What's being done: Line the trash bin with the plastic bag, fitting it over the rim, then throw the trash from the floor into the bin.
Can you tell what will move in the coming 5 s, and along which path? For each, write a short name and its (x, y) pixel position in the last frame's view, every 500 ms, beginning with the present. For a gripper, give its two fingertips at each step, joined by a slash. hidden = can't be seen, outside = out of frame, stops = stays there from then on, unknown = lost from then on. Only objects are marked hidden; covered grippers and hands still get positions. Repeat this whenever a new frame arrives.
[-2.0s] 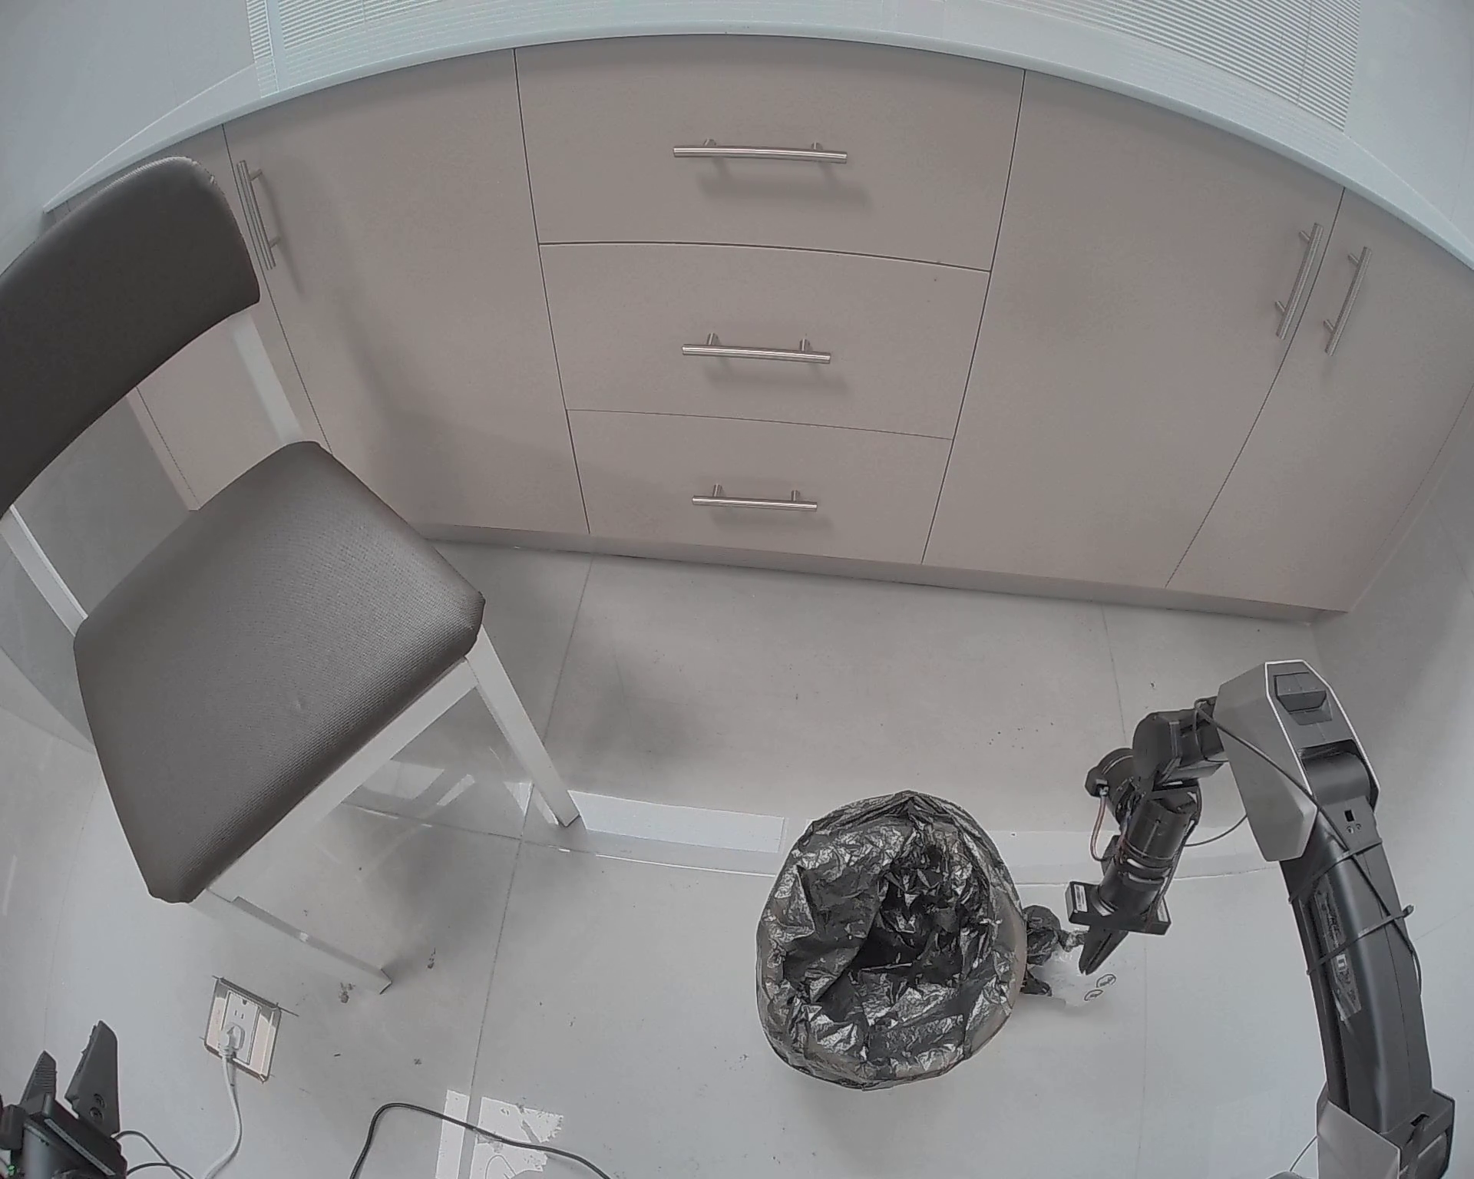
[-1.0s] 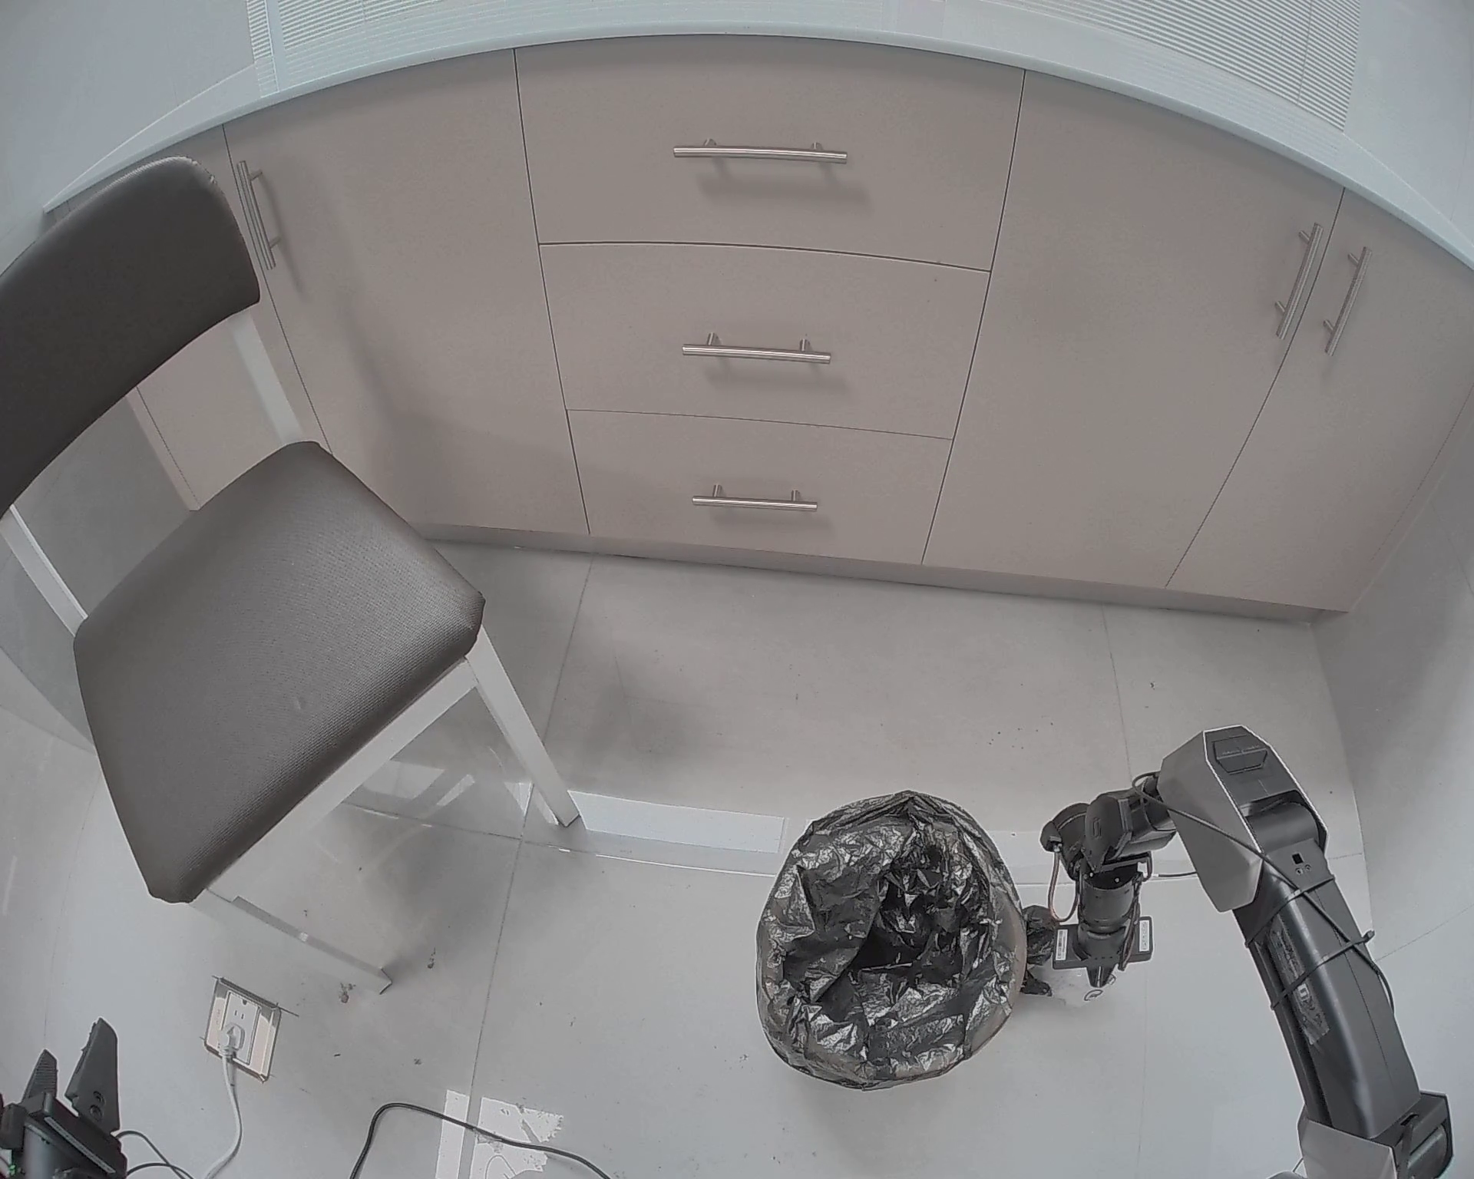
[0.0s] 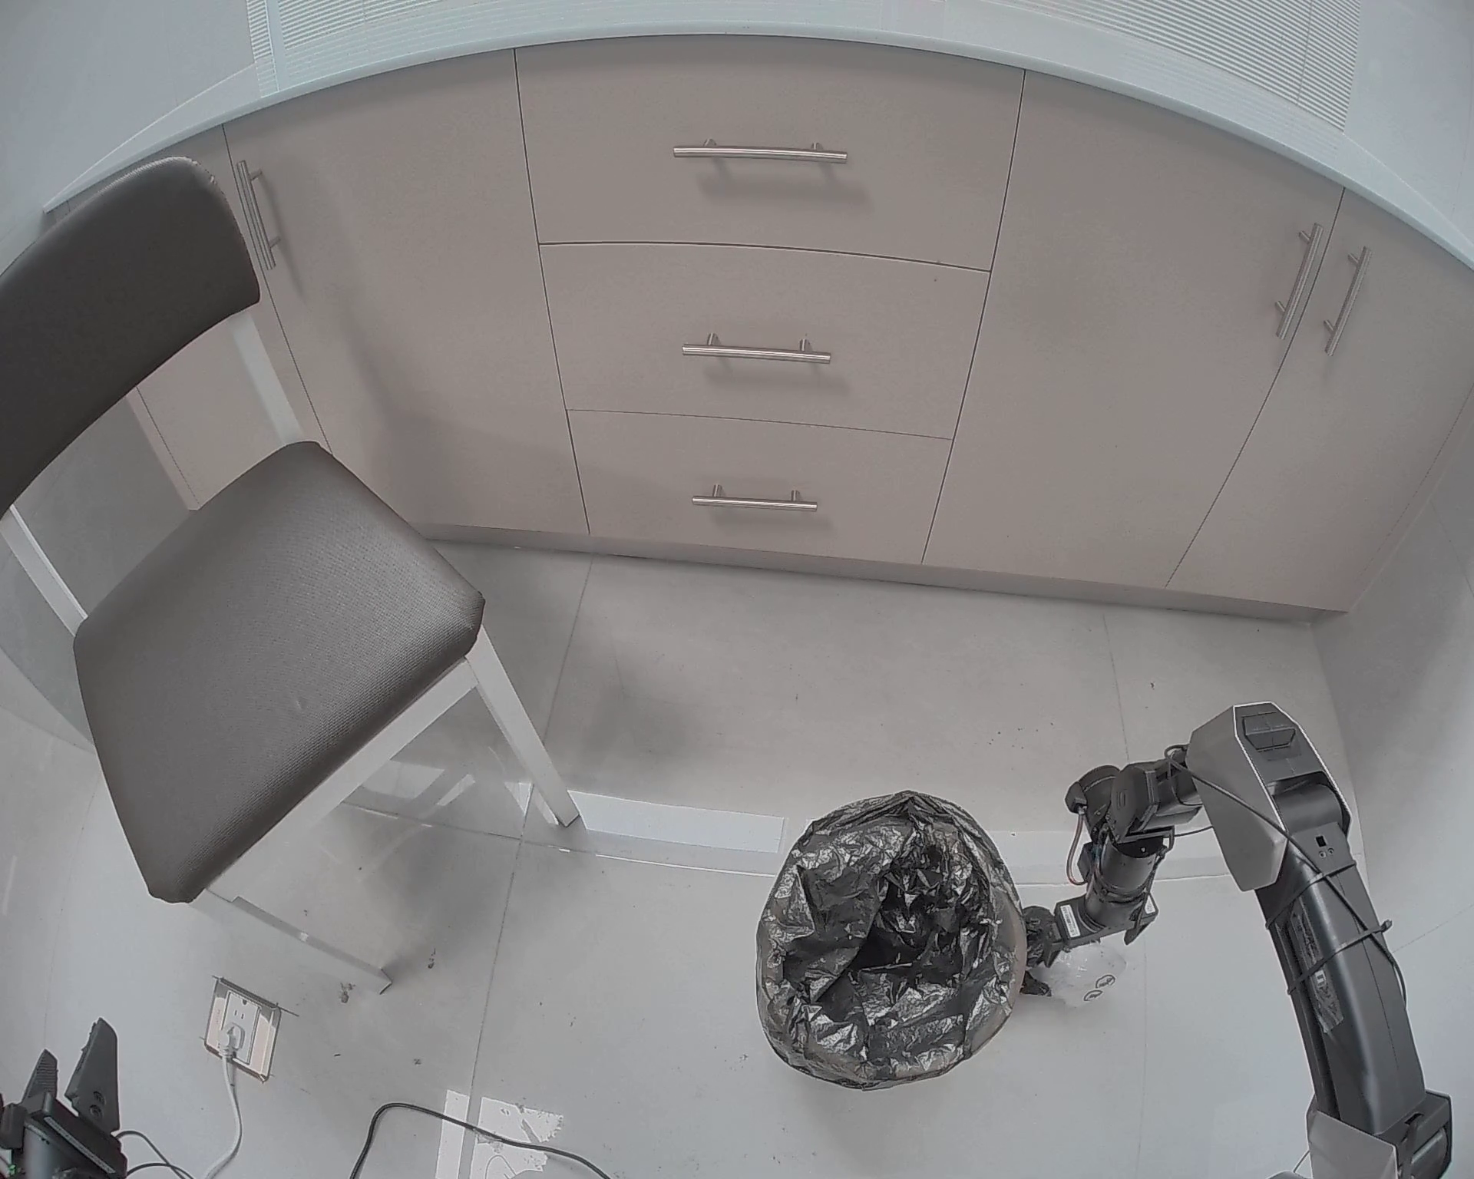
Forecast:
white plastic wrapper: (1083, 969) (1069, 976) (1066, 976) (1064, 978) (1062, 979) (1064, 990) (1102, 940) (1151, 870) (1161, 840) (1088, 884) (988, 926)
crumpled black plastic scrap: (1043, 946) (1036, 942) (1034, 942) (1032, 943) (1029, 944) (1028, 946) (1062, 889) (1105, 811) (1096, 765) (1011, 797) (919, 843)
robot's right gripper: (1055, 960)/(1129, 938) (1028, 944)/(1084, 904) (1015, 958)/(1061, 910) (1014, 958)/(1061, 909) (1031, 937)/(1038, 931) (1038, 945)/(1041, 942) (1079, 883)/(1082, 881) (1133, 799)/(1136, 797) (1125, 749)/(1129, 747) (1036, 788)/(1040, 785) (950, 843)/(954, 840)

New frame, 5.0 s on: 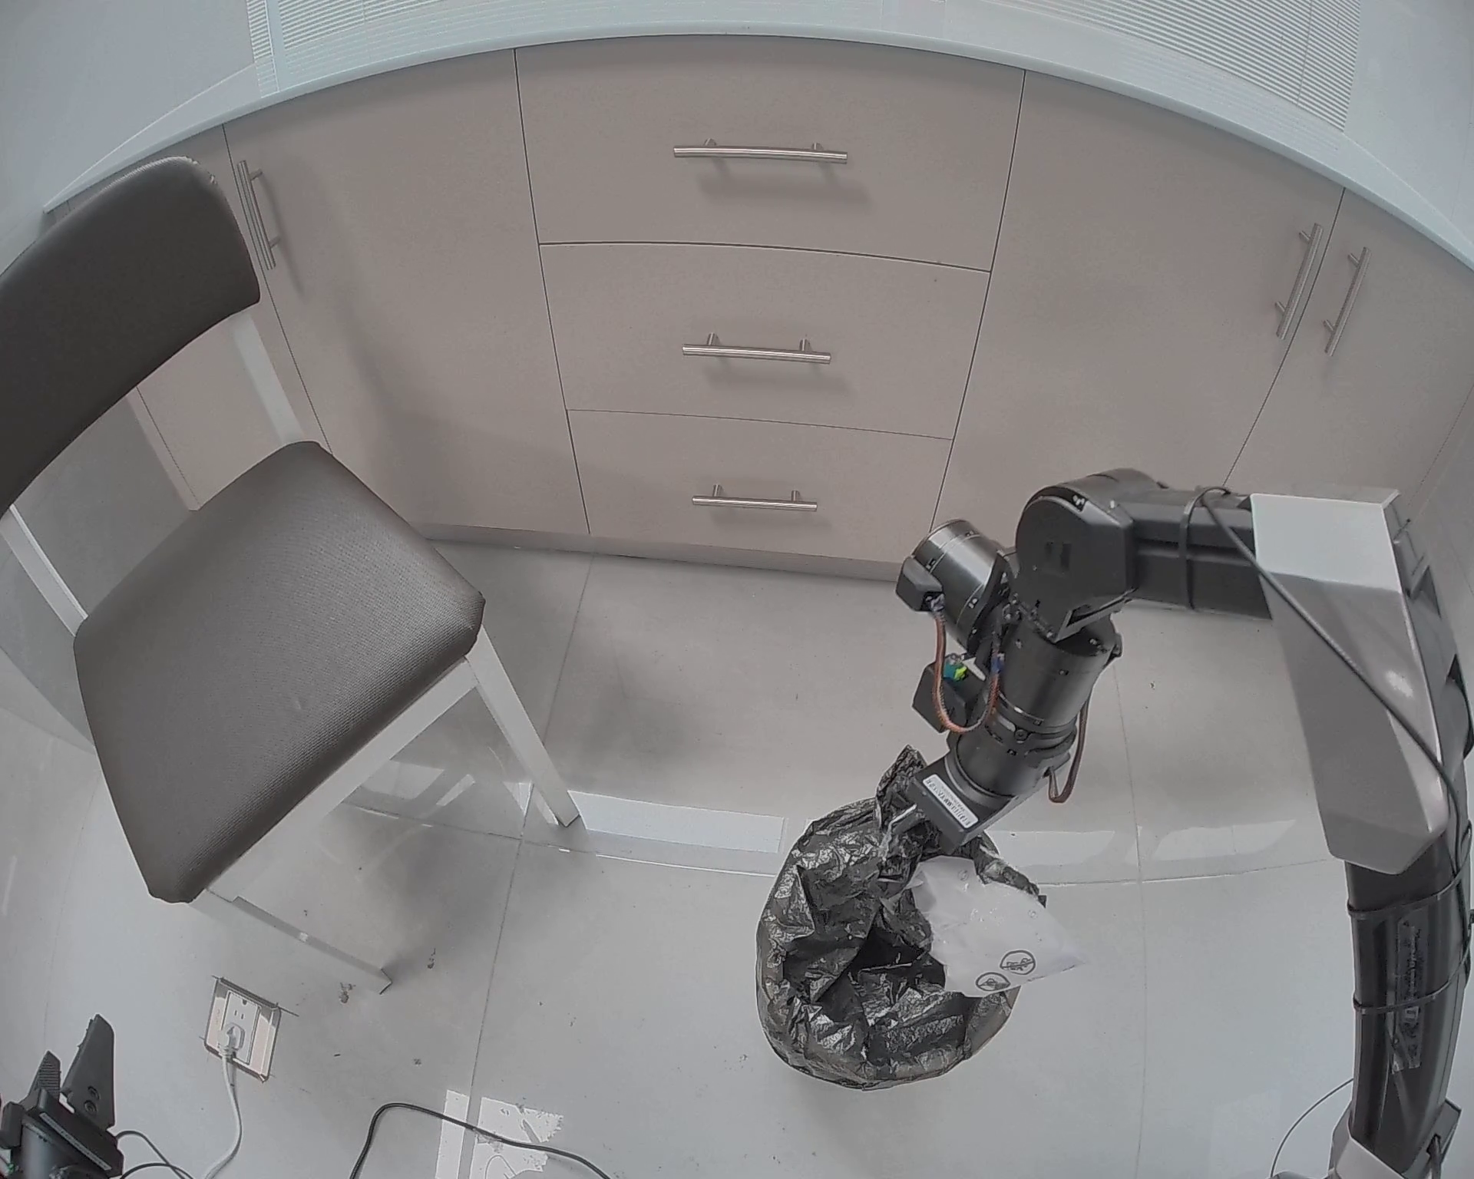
white plastic wrapper: (988, 926) (962, 946) (936, 966) (910, 986) (910, 986) (910, 988) (903, 999) (903, 1007) (902, 1011) stops
crumpled black plastic scrap: (919, 843) (902, 870) (885, 898) (868, 926) (868, 926) (868, 933) (868, 946) stops
robot's right gripper: (950, 843)/(954, 840) (910, 885)/(914, 882) (869, 928)/(946, 874) (856, 931)/(945, 872) (877, 893)/(881, 891) (864, 903)/(868, 901) (856, 928)/(860, 926) (865, 950)/(869, 947) (874, 960)/(877, 958) (879, 948)/(883, 946) (889, 808)/(894, 806)

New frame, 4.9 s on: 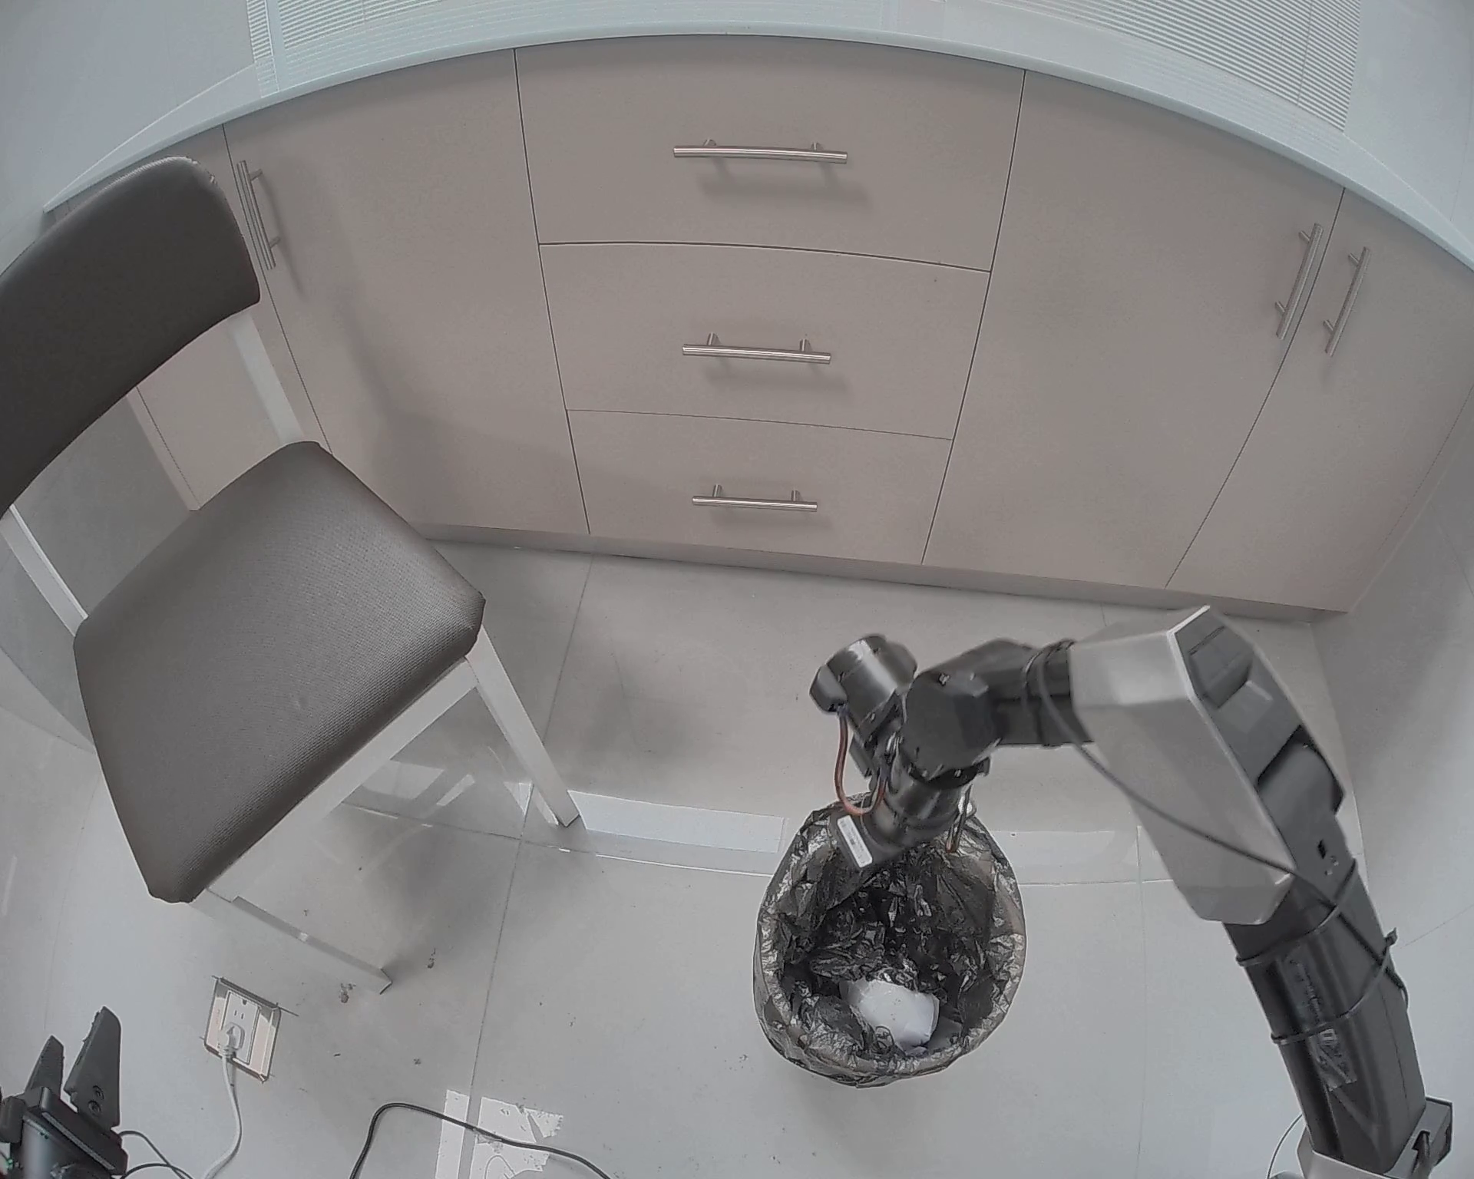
robot's left gripper: (62, 1043)/(111, 1014) (74, 1009)/(157, 1029) (71, 988)/(176, 1042) (56, 985)/(163, 1031) (68, 991)/(172, 1037) (56, 991)/(152, 1023) (69, 990)/(175, 1045) stops
robot's right gripper: (882, 842)/(886, 840) (984, 673)/(990, 671) (1132, 581)/(1137, 579) (1234, 576)/(1239, 575) (1301, 542)/(1305, 540) (1408, 520)/(1411, 518) outside outside outside outside outside

